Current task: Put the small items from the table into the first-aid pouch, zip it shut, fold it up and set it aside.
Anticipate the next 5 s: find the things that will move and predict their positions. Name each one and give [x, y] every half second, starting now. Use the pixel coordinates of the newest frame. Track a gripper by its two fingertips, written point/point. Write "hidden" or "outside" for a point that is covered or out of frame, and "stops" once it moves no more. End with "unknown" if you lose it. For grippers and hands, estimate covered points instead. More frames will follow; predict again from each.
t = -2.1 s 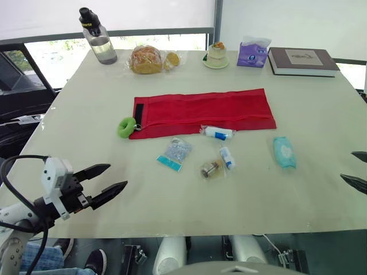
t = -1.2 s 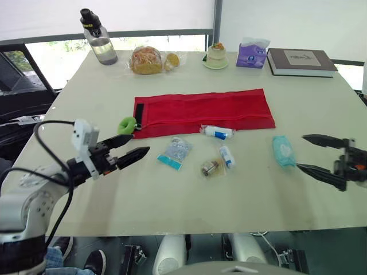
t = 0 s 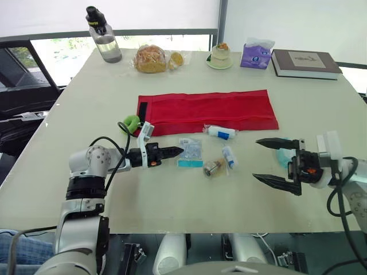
red first-aid pouch: [202, 113] [202, 113] [202, 113] [202, 113] [202, 113] [202, 113] [202, 113] [203, 112] [203, 111] [209, 110] [232, 116]
clear packet with blue strip: [190, 152] [192, 155] [191, 148] [204, 139] [217, 131] [218, 135] [228, 137] stops
left gripper: [183, 150]/[183, 151] [186, 152]/[186, 154] [186, 146]/[185, 147] [196, 137]/[194, 139] [205, 129]/[204, 131] [201, 134]/[201, 136] [144, 107]/[161, 115] [139, 108]/[152, 123] [141, 102]/[150, 111] [148, 102]/[151, 104] [172, 112]/[176, 114]
right gripper: [256, 142]/[252, 175] [248, 132]/[242, 162] [235, 123]/[228, 148] [223, 126]/[220, 140] [211, 128]/[212, 131] [213, 134]/[214, 136] [223, 136]/[224, 139] stops

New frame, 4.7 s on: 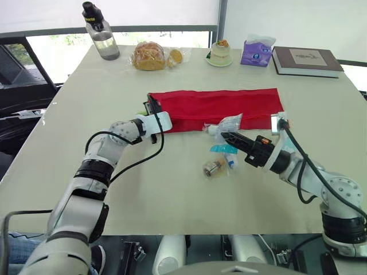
red first-aid pouch: [215, 110] [243, 120] [234, 123] [230, 125] [227, 124] [225, 123] [224, 122] [222, 122] stops
clear packet with blue strip: [227, 134] [228, 137] [210, 140] [192, 141] [187, 147] [187, 145] [187, 142] [187, 139] [187, 146] [190, 147] [191, 148]
small white bandage roll: [228, 158] [228, 158] [233, 163] hidden hidden hidden hidden [232, 164] hidden hidden [237, 166]
left gripper: [154, 102]/[158, 104] [184, 119]/[188, 121] [185, 127]/[187, 129] [183, 131]/[184, 133] [186, 133]/[186, 135] [186, 136]/[186, 138] [186, 139]/[186, 141] [185, 142]/[185, 144] [186, 146]/[186, 147] [185, 144]/[185, 147] [184, 143]/[184, 145]
right gripper: [221, 133]/[221, 135] [222, 135]/[223, 137] [204, 139]/[204, 141] [187, 139]/[187, 141] [182, 144]/[183, 145] [183, 143]/[184, 145] [185, 140]/[185, 142] [187, 137]/[187, 140] [186, 140]/[186, 142] [187, 139]/[188, 141] [191, 139]/[192, 141]

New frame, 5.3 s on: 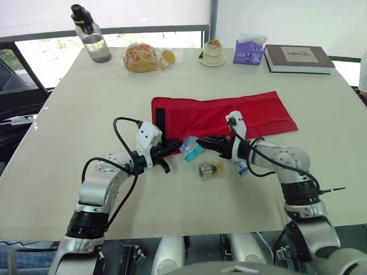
red first-aid pouch: [221, 119] [217, 121] [219, 122] [219, 123] [218, 123] [209, 126] [196, 127] [196, 128] [198, 128] [198, 125] [198, 122]
clear packet with blue strip: [191, 148] [183, 146] [186, 146] [181, 141] [174, 131] [161, 129] [146, 128] [146, 129] [149, 128] hidden hidden
left gripper: [182, 142]/[182, 144] [175, 137]/[175, 139] [179, 139]/[179, 141] [181, 141]/[182, 143] [182, 142]/[182, 144] [164, 136]/[165, 139] [142, 134]/[145, 140] [136, 127]/[151, 144] [160, 109]/[172, 131] [175, 114]/[183, 129] [190, 120]/[194, 127]
right gripper: [196, 140]/[197, 142] [190, 140]/[189, 144] [187, 149]/[187, 151] [184, 144]/[184, 146] [181, 136]/[180, 138] [201, 135]/[202, 137] [250, 135]/[249, 141] [287, 128]/[277, 151] [279, 125]/[269, 151] [278, 126]/[266, 151] [276, 126]/[263, 152]

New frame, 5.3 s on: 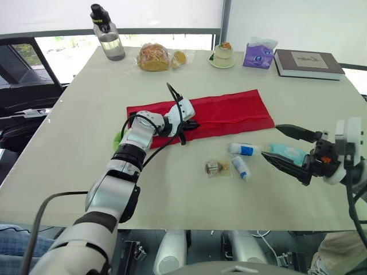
red first-aid pouch: [198, 120] [199, 121] [198, 122] [202, 123] [205, 124] [207, 126] [210, 128] [221, 135] [220, 135] stops
white bandage roll with blue label: [244, 150] [244, 150] [244, 150] [242, 149] [238, 147] [233, 144] [232, 140] hidden [220, 137] [219, 137] [212, 131]
left gripper: [198, 123]/[200, 125] [197, 124]/[199, 126] [197, 127]/[199, 129] [202, 127]/[204, 129] [205, 127]/[207, 129] [207, 127]/[209, 129] [211, 129]/[213, 132] [222, 133]/[224, 135] [221, 135]/[222, 137] stops
right gripper: [275, 127]/[261, 152] [296, 121]/[284, 146] [350, 118]/[342, 147] [287, 126]/[280, 152] [255, 133]/[250, 152] [245, 139]/[241, 149] [239, 140]/[236, 145] [224, 135]/[221, 140] [243, 133]/[230, 148] [232, 142]/[231, 144] [226, 140]/[224, 144]

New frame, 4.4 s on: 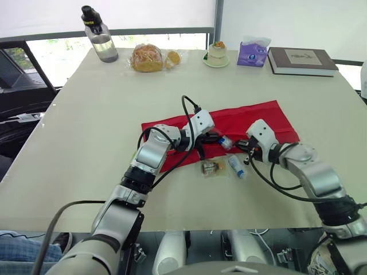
red first-aid pouch: [219, 135] [219, 135] [213, 134] [207, 133] [202, 132] [201, 131] [201, 131] [203, 130] [205, 130] [219, 135] [221, 139]
white bandage roll with blue label: [221, 139] [213, 132] [206, 129] [198, 126] [192, 124] [191, 123] [191, 122] [194, 122] [197, 122] [208, 126] hidden
small white bandage roll: [237, 167] [237, 167] [237, 167] [237, 167] [237, 167] [237, 167] [237, 167] [240, 166] [239, 160] [230, 144] [223, 135]
left gripper: [220, 136]/[221, 138] [220, 136]/[221, 138] [212, 135]/[213, 138] [203, 135]/[205, 137] [197, 135]/[198, 137] [196, 134]/[197, 137] [196, 134]/[197, 136] [199, 134]/[200, 137] [202, 134]/[204, 137] [218, 139]/[219, 142] [221, 142]/[222, 144]
right gripper: [235, 142]/[234, 144] [218, 140]/[217, 142] [257, 140]/[254, 150] [296, 140]/[292, 158] [324, 142]/[318, 166] [307, 151]/[300, 177] [289, 159]/[280, 184] [264, 163]/[258, 177] [244, 161]/[240, 166] [234, 144]/[230, 149] [228, 136]/[224, 140]

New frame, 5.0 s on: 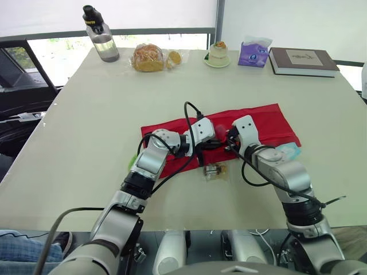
red first-aid pouch: [221, 139] [221, 139] [221, 139] [221, 139] [212, 137] [199, 130] [196, 128] [197, 127] [201, 127] [208, 131] [216, 136]
white bandage roll with blue label: hidden [210, 129] [210, 129] [210, 128] [202, 127] [189, 122] [187, 120] [189, 119] [193, 119] [200, 123] [207, 127]
small white bandage roll: [223, 135] [225, 135] [222, 130] [221, 128] [212, 126] [200, 121] [198, 119] [199, 118] [203, 118] [210, 121] [218, 125]
left gripper: [221, 142]/[222, 144] [221, 142]/[222, 144] [221, 141]/[222, 143] [221, 141]/[223, 144] [209, 139]/[211, 142] [195, 134]/[197, 136] [193, 132]/[195, 134] [195, 131]/[197, 134] [200, 132]/[202, 134] [208, 136]/[210, 138] [216, 140]/[217, 143]
right gripper: [228, 136]/[224, 140] [237, 143]/[225, 152] [231, 137]/[225, 142] [229, 139]/[228, 142] [285, 134]/[282, 141] outside outside [263, 141]/[261, 170] [217, 160]/[217, 180] [225, 149]/[224, 163] [233, 139]/[230, 147]

